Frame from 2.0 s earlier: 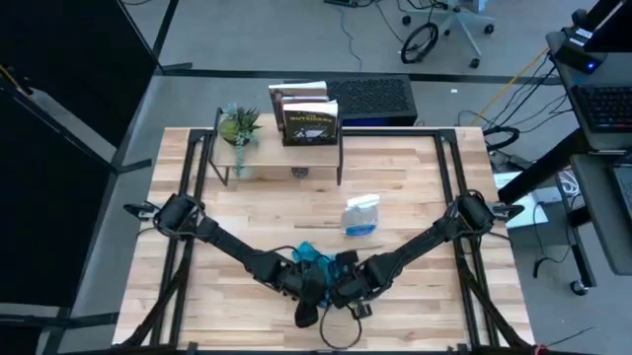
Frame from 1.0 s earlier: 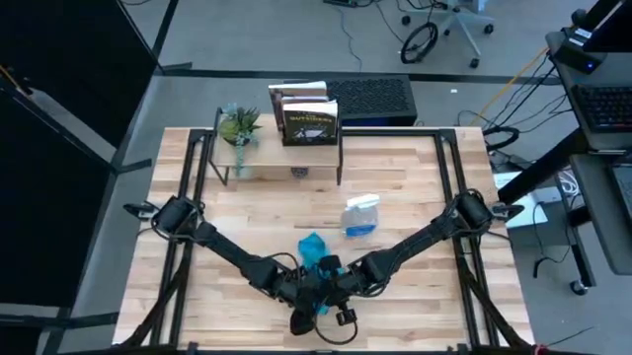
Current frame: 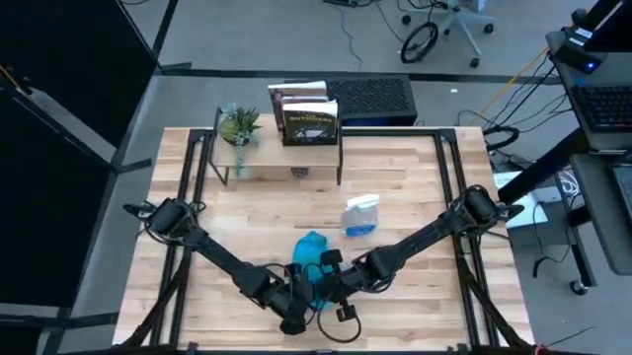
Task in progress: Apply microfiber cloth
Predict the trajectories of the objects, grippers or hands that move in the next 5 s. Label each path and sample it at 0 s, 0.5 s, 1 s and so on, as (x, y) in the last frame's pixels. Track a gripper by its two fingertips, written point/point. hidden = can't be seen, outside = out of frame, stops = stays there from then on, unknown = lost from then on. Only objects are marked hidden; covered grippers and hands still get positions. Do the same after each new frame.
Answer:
blue microfiber cloth: (312, 268) (312, 267) (312, 265) (331, 250) (341, 253) (346, 260) (339, 259) (329, 251) (322, 245) (322, 245) (337, 262)
right gripper: (314, 286)/(313, 281) (321, 282)/(320, 277) (328, 277)/(327, 272) (348, 265)/(347, 260) (364, 262)/(363, 257) (368, 269)/(367, 264) (353, 279)/(354, 269) (343, 281)/(344, 267) (340, 281)/(341, 263) (336, 271)/(337, 254) (349, 274)/(349, 265)

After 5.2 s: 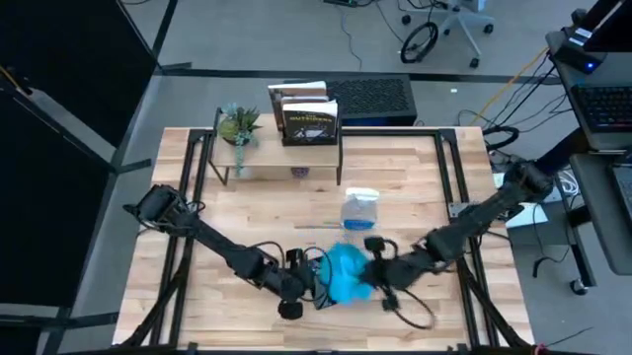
blue microfiber cloth: (348, 273) (343, 285) (339, 296) (338, 303) (337, 307) (337, 312) (369, 298) (401, 275) (405, 267) stops
left gripper: (317, 288)/(313, 266) (320, 286)/(318, 265) (323, 284)/(322, 263) (324, 283)/(324, 263) (325, 284)/(325, 263) (325, 284)/(326, 263) (326, 283)/(328, 263) (324, 283)/(327, 263) (318, 284)/(322, 266) (315, 286)/(314, 268) (316, 285)/(314, 269)
right gripper: (360, 279)/(360, 274) (348, 284)/(348, 279) (337, 289)/(336, 284) (331, 292)/(330, 287) (329, 294)/(328, 289) (328, 296)/(327, 291) (359, 287)/(358, 282) (394, 273)/(393, 264) (390, 273)/(390, 252) (349, 284)/(353, 265) (337, 281)/(338, 263)

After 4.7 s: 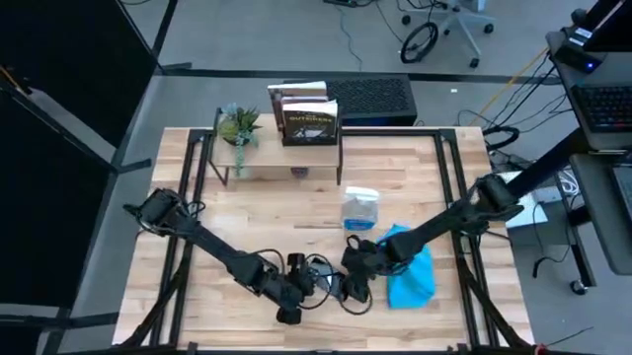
black smartphone: (329, 279) (329, 277) (328, 275) (327, 272) (329, 265) stops
right gripper: (340, 286)/(343, 267) (335, 278)/(335, 260) (332, 277)/(332, 260) (329, 276)/(329, 260) (329, 267)/(328, 259) (330, 263)/(329, 259) (331, 266)/(330, 259) (332, 268)/(331, 258) (333, 270)/(332, 257) (371, 269)/(369, 249) (361, 276)/(364, 258)

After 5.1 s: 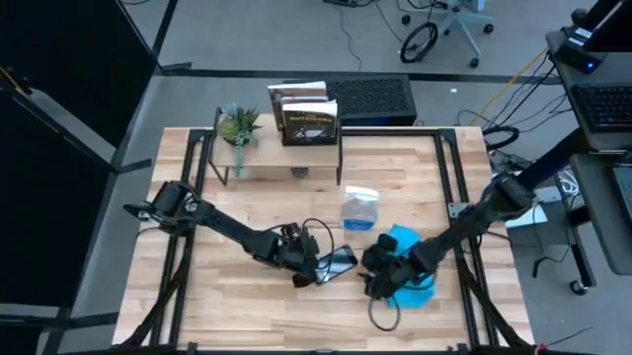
black smartphone: (332, 266) (334, 276) (320, 282) (318, 284) (317, 286) (317, 286) (315, 284) (313, 282) (313, 281) (314, 278) (316, 276)
right gripper: (359, 277)/(363, 259) (350, 283)/(348, 266) (352, 275)/(351, 257) (338, 294)/(337, 275) (328, 309)/(326, 288) (331, 306)/(329, 285) (335, 296)/(335, 276) (333, 300)/(332, 279) (329, 300)/(328, 279) (338, 290)/(338, 269) (364, 279)/(364, 260)

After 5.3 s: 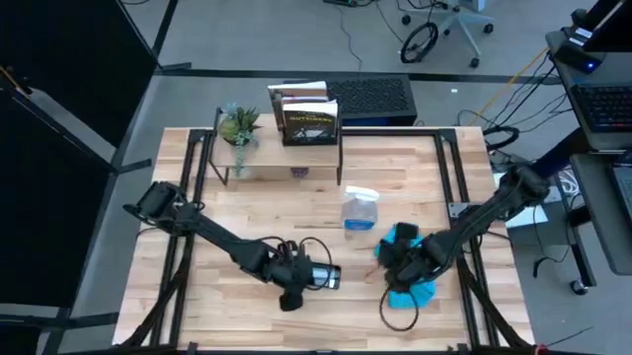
blue microfiber cloth: (406, 267) (402, 270) (365, 283) (338, 285) (331, 283) (345, 277) (340, 269) (333, 270) (353, 271) (346, 279) (337, 285)
right gripper: (380, 273)/(379, 254) (401, 273)/(400, 264) (371, 282)/(371, 277) (341, 282)/(341, 277) (333, 279)/(333, 274) (348, 272)/(348, 267) (342, 269)/(342, 264) (334, 273)/(334, 268) (352, 273)/(352, 268) (342, 280)/(342, 275) (331, 284)/(331, 278)

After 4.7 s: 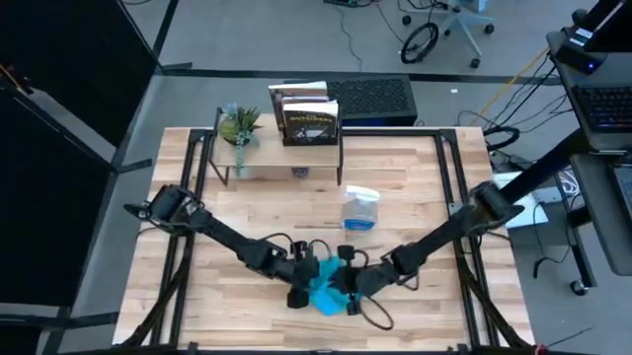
blue microfiber cloth: (332, 285) (340, 285) (360, 278) (380, 271) (394, 261) stops
left gripper: (318, 284)/(319, 264) (318, 284)/(319, 264) (317, 284)/(318, 263) (317, 283)/(318, 262) (295, 259)/(297, 253) (293, 253)/(294, 250) (294, 252)/(295, 249) (296, 248)/(297, 245) (290, 246)/(291, 243) (278, 240)/(279, 237) (262, 230)/(263, 227)
right gripper: (328, 286)/(328, 280) (334, 282)/(334, 277) (361, 275)/(361, 270) (388, 268)/(388, 263) (401, 262)/(401, 257) (395, 258)/(397, 240) (394, 235)/(393, 228) (390, 225)/(389, 220) (390, 220)/(389, 215) (392, 217)/(391, 212) (394, 213)/(393, 208)

